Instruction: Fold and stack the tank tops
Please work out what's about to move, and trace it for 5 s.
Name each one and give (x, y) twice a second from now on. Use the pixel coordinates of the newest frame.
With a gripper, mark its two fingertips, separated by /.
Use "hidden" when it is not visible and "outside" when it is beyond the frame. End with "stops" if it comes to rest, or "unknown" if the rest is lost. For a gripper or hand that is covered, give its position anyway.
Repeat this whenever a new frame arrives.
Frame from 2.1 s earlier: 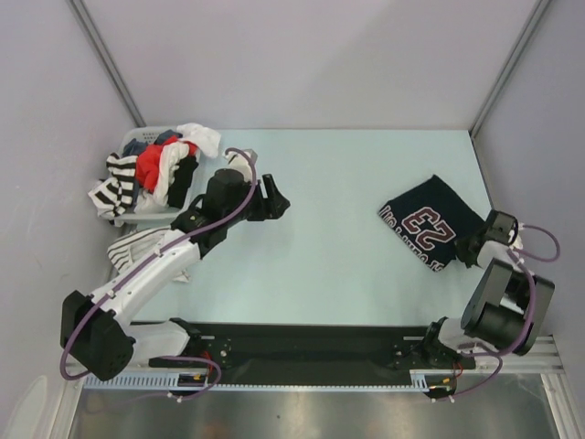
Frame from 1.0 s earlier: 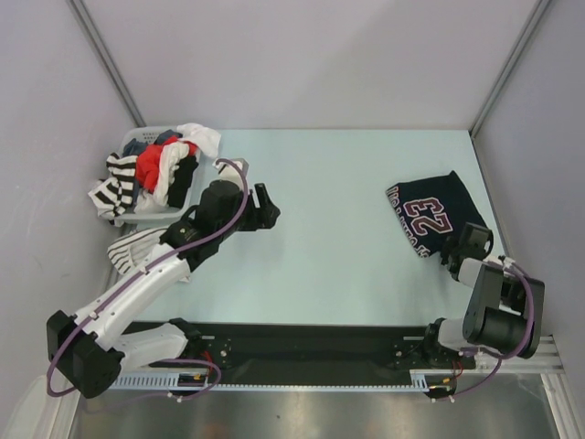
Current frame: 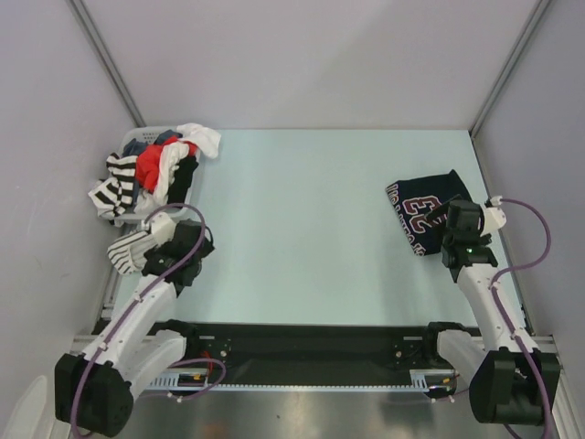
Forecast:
white tank top with thin black stripes: (147, 252) (156, 250) (233, 219) (359, 157) (323, 238) (322, 241) (314, 239) (276, 230) (276, 230) (280, 231) (283, 232)
robot's left gripper: (173, 265)/(199, 245) (180, 257)/(180, 257) (294, 178)/(294, 178) (248, 147)/(269, 136) (235, 209)/(261, 193) (274, 204)/(303, 201) (292, 215)/(293, 215) (217, 212)/(242, 200) (230, 228)/(258, 220) (224, 236)/(251, 230) (225, 233)/(252, 228)
robot's right gripper: (434, 214)/(451, 239) (425, 213)/(446, 236) (422, 218)/(443, 240) (413, 216)/(435, 235) (403, 218)/(426, 234) (392, 226)/(413, 238) (379, 227)/(401, 236) (360, 230)/(381, 234) (317, 214)/(335, 212) (315, 212)/(320, 211) (344, 233)/(348, 233)

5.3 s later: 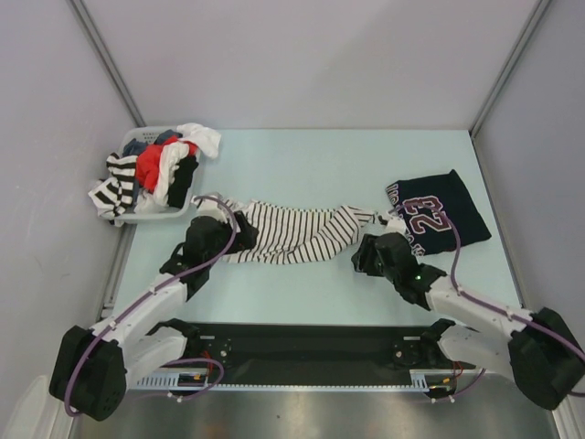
white tank top with thin black stripes: (285, 233) (282, 233) (282, 233) (294, 251) (294, 253) (298, 256) (298, 256) (299, 255) (298, 253) (294, 252) (295, 244)
robot's left gripper: (231, 234)/(257, 230) (270, 241)/(296, 247) (307, 248)/(314, 252) (332, 275)/(340, 289) (321, 263)/(336, 286) (284, 237)/(306, 249) (274, 244)/(296, 253) (266, 243)/(284, 247) (271, 236)/(271, 236) (256, 229)/(257, 229) (256, 222)/(268, 221)
robot's right gripper: (353, 257)/(366, 258) (338, 226)/(357, 226) (354, 232)/(372, 233) (370, 236)/(388, 239) (360, 246)/(379, 247) (345, 234)/(364, 233) (350, 234)/(350, 234) (360, 243)/(360, 243) (365, 281)/(365, 281) (360, 290)/(360, 290) (352, 247)/(352, 247)

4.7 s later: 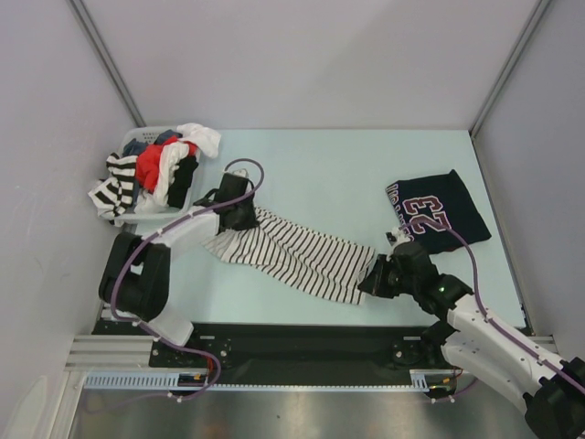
white tank top with thin black stripes: (292, 252) (298, 237) (300, 235) (300, 235) (300, 235) (299, 236) (293, 235) (302, 238) (327, 252) (323, 227) (323, 226)
robot's left gripper: (255, 225)/(258, 224) (250, 223)/(264, 222) (244, 234)/(261, 233) (231, 255)/(255, 254) (235, 259)/(257, 257) (244, 255)/(244, 255) (229, 216)/(229, 216) (220, 228)/(220, 228) (250, 224)/(250, 224) (246, 194)/(275, 187) (235, 247)/(263, 243)
robot's right gripper: (359, 287)/(359, 287) (369, 208)/(369, 208) (370, 206)/(382, 214) (370, 245)/(388, 251) (372, 252)/(379, 254) (372, 250)/(372, 250) (375, 209)/(375, 209) (385, 222)/(385, 222) (380, 190)/(380, 190) (376, 167)/(392, 181) (390, 231)/(400, 237)

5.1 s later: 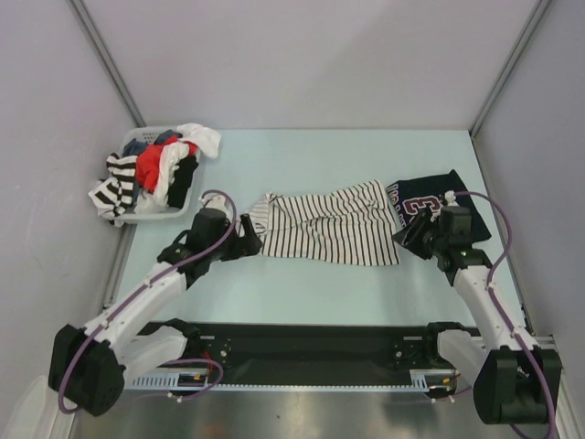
white tank top with thin black stripes: (323, 226) (323, 226) (323, 226) (323, 226) (322, 225) (314, 223) (296, 222) (300, 235) (292, 247) (285, 194) (287, 223)
robot's left gripper: (232, 248)/(260, 243) (226, 252)/(252, 241) (235, 257)/(258, 244) (255, 255)/(266, 249) (264, 252)/(268, 249) (254, 237)/(254, 237) (229, 194)/(229, 194) (189, 204)/(189, 204) (190, 203)/(190, 203) (206, 166)/(206, 166) (188, 192)/(188, 192)
robot's right gripper: (394, 236)/(402, 242) (397, 259)/(404, 267) (395, 259)/(398, 262) (396, 258)/(396, 258) (396, 257)/(396, 257) (400, 240)/(400, 240) (400, 187)/(400, 187) (417, 195)/(417, 195) (421, 194)/(421, 194) (406, 159)/(406, 159) (438, 186)/(438, 186)

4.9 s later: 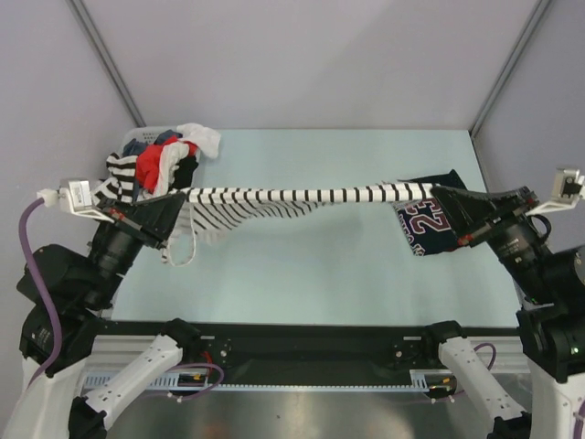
white tank top with thin black stripes: (279, 207) (309, 264) (317, 264) (317, 237) (314, 230) stops
robot's left gripper: (183, 189)/(183, 189) (228, 184)/(228, 184) (251, 208)/(251, 208) (258, 185)/(258, 185) (245, 171)/(267, 159) (242, 188)/(268, 179) (232, 201)/(250, 197) (251, 188)/(264, 186) (259, 189)/(267, 188) (263, 186)/(266, 185) (257, 188)/(262, 187)
robot's right gripper: (435, 182)/(435, 182) (412, 173)/(412, 173) (391, 192)/(391, 192) (382, 164)/(382, 164) (378, 144)/(392, 160) (387, 171)/(394, 179) (392, 214)/(401, 221) (390, 217)/(399, 223) (389, 217)/(398, 223) (386, 197)/(395, 203) (381, 192)/(387, 197)

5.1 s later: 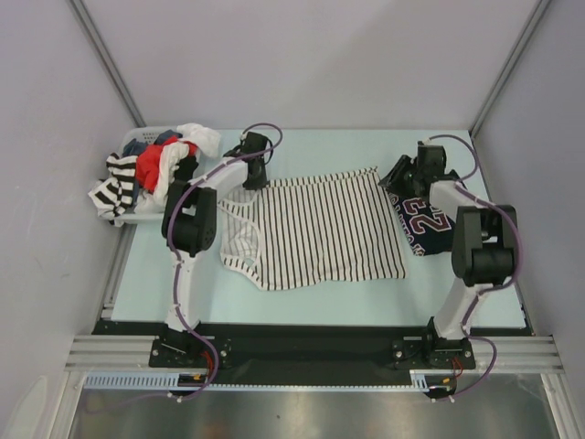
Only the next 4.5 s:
robot's right gripper: (379, 184)/(386, 188) (368, 179)/(377, 182) (372, 174)/(382, 177) (374, 172)/(375, 172) (374, 170)/(374, 170) (371, 172)/(375, 173) (374, 173)/(374, 173) (374, 171)/(374, 171) (371, 170)/(378, 172) (376, 174)/(376, 174)

